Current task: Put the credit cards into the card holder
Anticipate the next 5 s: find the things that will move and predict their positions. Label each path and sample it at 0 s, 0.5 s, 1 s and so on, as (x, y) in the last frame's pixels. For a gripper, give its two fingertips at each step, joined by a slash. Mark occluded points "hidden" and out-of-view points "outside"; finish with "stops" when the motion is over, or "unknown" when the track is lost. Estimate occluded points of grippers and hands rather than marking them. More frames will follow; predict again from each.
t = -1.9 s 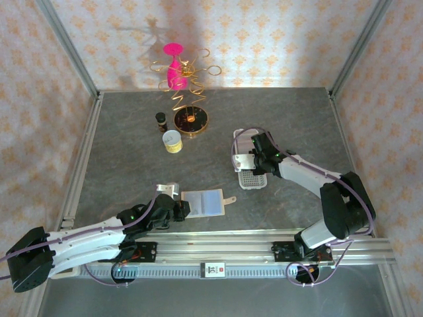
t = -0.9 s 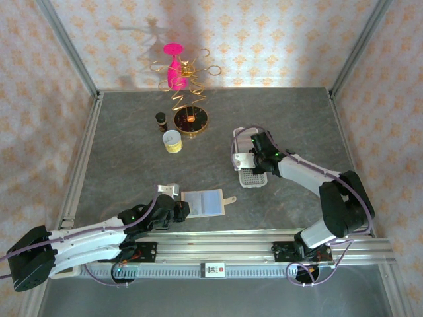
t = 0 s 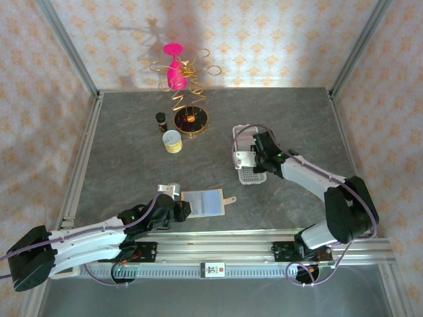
pale silver credit card: hidden hidden (230, 166) (213, 196) (209, 199) (208, 201) stops
robot's left gripper: (190, 205)/(191, 205) (189, 205)/(190, 205) (181, 200)/(190, 199) (181, 203)/(189, 202) (181, 206)/(186, 206) stops
robot's right gripper: (253, 157)/(253, 156) (249, 164)/(249, 164) (232, 165)/(232, 165) (215, 196)/(215, 196) (209, 199)/(209, 199) (209, 200)/(209, 200) stops

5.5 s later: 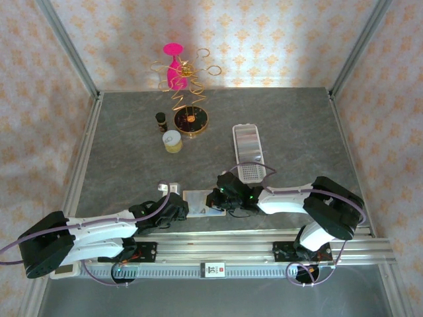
pale silver credit card: (206, 202) (205, 202) (205, 202) (203, 202) (200, 203) (199, 203) (198, 203) (197, 204) stops
robot's right gripper: (207, 202)/(207, 203) (205, 203)/(206, 203) (209, 203)/(210, 204) (204, 202)/(206, 202) (203, 201)/(207, 201) (208, 201)/(208, 201) (202, 202)/(202, 202) (205, 200)/(210, 200) (206, 204)/(214, 204) (197, 203)/(204, 204) (191, 201)/(198, 202)

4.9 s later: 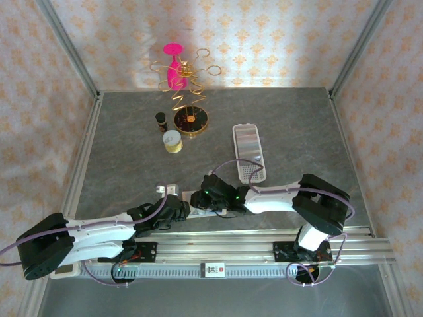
robot's left gripper: (184, 206)/(188, 206) (179, 207)/(186, 206) (168, 205)/(175, 204) (165, 202)/(173, 200) (175, 199)/(184, 197) (178, 200)/(187, 199) (178, 200)/(186, 199) (178, 202)/(186, 201) stops
robot's right gripper: (192, 201)/(199, 202) (185, 196)/(191, 197) (169, 189)/(174, 190) (180, 163)/(188, 162) (243, 154)/(250, 139) (253, 165)/(252, 148) (251, 161)/(249, 149) (251, 156)/(250, 151) stops

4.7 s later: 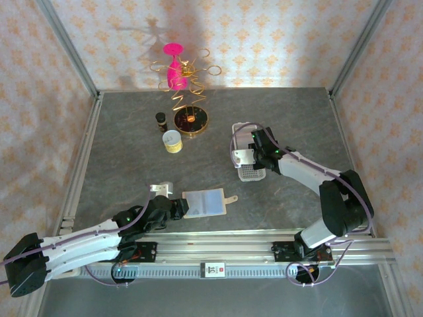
robot's right gripper: (253, 154)/(252, 151) (253, 154)/(253, 154) (253, 163)/(253, 163) (252, 161)/(252, 161) (251, 160)/(252, 160) (254, 162)/(254, 162) (256, 165)/(256, 165) (258, 168)/(259, 167) (258, 168)/(268, 166) (254, 165)/(268, 160) (257, 164)/(268, 160)

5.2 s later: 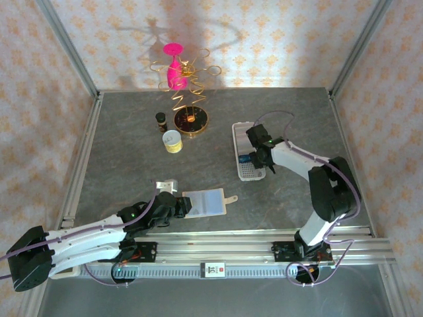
pale silver credit card: (258, 167) (258, 167) (259, 167) (257, 167) (255, 166) (250, 162) (242, 155) (232, 154) (227, 153) (223, 150) (217, 179)
robot's left gripper: (185, 201)/(190, 200) (185, 201)/(190, 200) (185, 201)/(190, 200) (185, 201)/(190, 200) (185, 201)/(190, 200) (187, 197)/(195, 196) (207, 173)/(214, 168) (225, 164)/(229, 160) (227, 157)/(227, 157) (223, 155)/(223, 155) (194, 173)/(199, 170)
robot's right gripper: (259, 161)/(269, 158) (261, 160)/(267, 158) (263, 158)/(263, 158) (263, 158)/(263, 158) (255, 154)/(255, 154) (253, 152)/(253, 152) (247, 147)/(248, 147) (239, 146)/(239, 146) (236, 145)/(238, 146) (230, 153)/(230, 153) (223, 182)/(223, 182)

